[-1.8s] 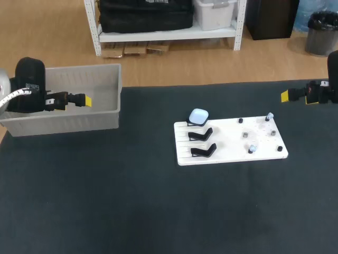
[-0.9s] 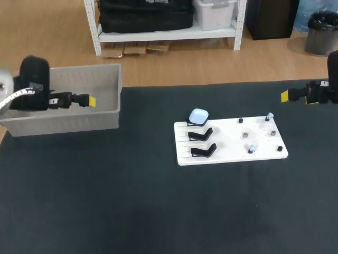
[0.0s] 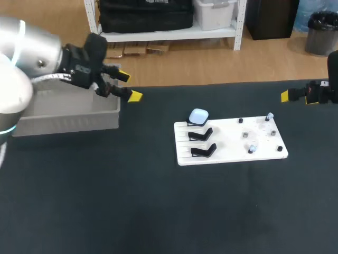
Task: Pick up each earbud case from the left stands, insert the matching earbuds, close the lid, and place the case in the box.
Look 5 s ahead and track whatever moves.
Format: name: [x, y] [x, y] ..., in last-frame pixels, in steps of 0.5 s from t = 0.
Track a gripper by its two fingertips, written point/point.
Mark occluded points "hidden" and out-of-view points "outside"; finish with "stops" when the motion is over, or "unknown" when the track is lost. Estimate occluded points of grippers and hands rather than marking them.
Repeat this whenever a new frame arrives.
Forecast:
light blue earbud case: [199, 116] [199, 116] [199, 116] [199, 116] [199, 116] [199, 116] [199, 116] [199, 116] [199, 116] [199, 113] [197, 98]
robot's left gripper: [130, 79]/[140, 97] [151, 85]/[155, 105] [165, 97]/[167, 117] [176, 105]/[176, 122] [185, 113]/[184, 123] [189, 113]/[189, 121] [193, 113]/[192, 121] [195, 115]/[194, 122] [196, 116]/[195, 121] [196, 114]/[196, 119] [195, 94]/[195, 99]

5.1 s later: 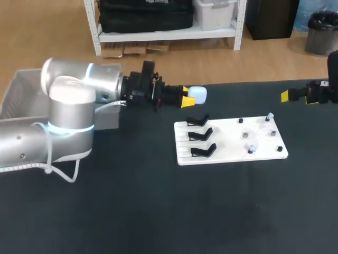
light blue earbud case: [197, 95] [196, 97] [200, 99] [206, 106] [207, 109] stops
robot's left gripper: [195, 96]/[195, 100] [193, 98]/[194, 103] [197, 100]/[198, 105] [204, 107]/[204, 112] [204, 109]/[204, 115] stops
robot's right gripper: [283, 100]/[306, 102] [283, 100]/[306, 102] [281, 103]/[304, 104] [256, 110]/[277, 107] [231, 115]/[254, 111] [216, 118]/[240, 114] [212, 118]/[236, 116] [208, 117]/[232, 115] [209, 116]/[234, 114] stops

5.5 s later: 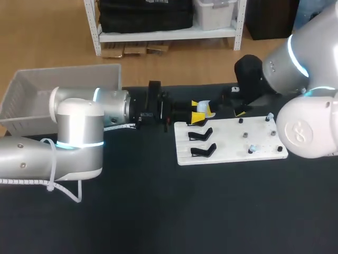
robot's right gripper: [210, 114]/[236, 114] [210, 107]/[235, 107] [226, 102]/[250, 91] [259, 113]/[287, 102] [258, 118]/[284, 107] [259, 116]/[284, 107] [264, 120]/[286, 112] [266, 119]/[279, 115] [267, 119]/[277, 116] [268, 120]/[276, 117] [268, 121]/[275, 119]

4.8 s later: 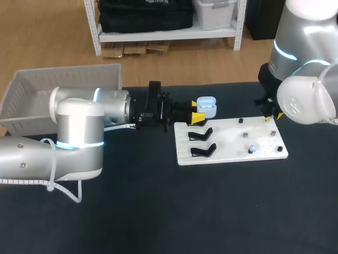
light blue earbud: [271, 116] [272, 112] [273, 109] [259, 103] [242, 96] [231, 98] [221, 97] [217, 97] [214, 98] [212, 98] [209, 98]
robot's right gripper: [268, 120]/[275, 118] [268, 120]/[273, 119] [269, 112]/[274, 111] [250, 99]/[256, 97] [239, 100]/[245, 99] [229, 104]/[235, 104] [219, 100]/[225, 101] [216, 99]/[221, 100] [214, 101]/[219, 103] [212, 101]/[217, 103] [209, 99]/[214, 102]

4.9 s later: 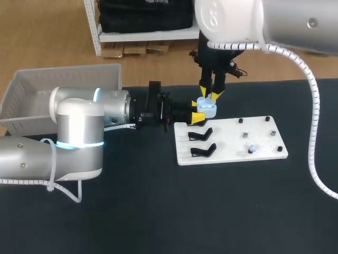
light blue earbud: [209, 98] [206, 99] [206, 101] [207, 102] [208, 102] [209, 103] [209, 105] stops
robot's right gripper: [209, 99]/[214, 102] [207, 101]/[212, 104] [206, 102]/[211, 104] [208, 103]/[212, 106] [209, 103]/[213, 105] [209, 104]/[213, 107] [209, 106]/[213, 109] [208, 101]/[213, 104] [229, 105]/[240, 108] [254, 128]/[269, 131] [252, 147]/[267, 150]

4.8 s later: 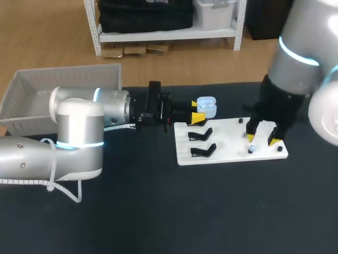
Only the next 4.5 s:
light blue earbud: [252, 149] [252, 149] [252, 149] [253, 149] [253, 149] [253, 149] [256, 139] [258, 126] [251, 111] [230, 101]
robot's right gripper: [253, 141]/[269, 144] [250, 151]/[265, 153] [247, 149]/[261, 151] [248, 148]/[260, 151] [250, 150]/[259, 152] [252, 151]/[257, 152] [254, 142]/[260, 143] [257, 124]/[264, 125] [252, 117]/[259, 118] [226, 104]/[232, 103]

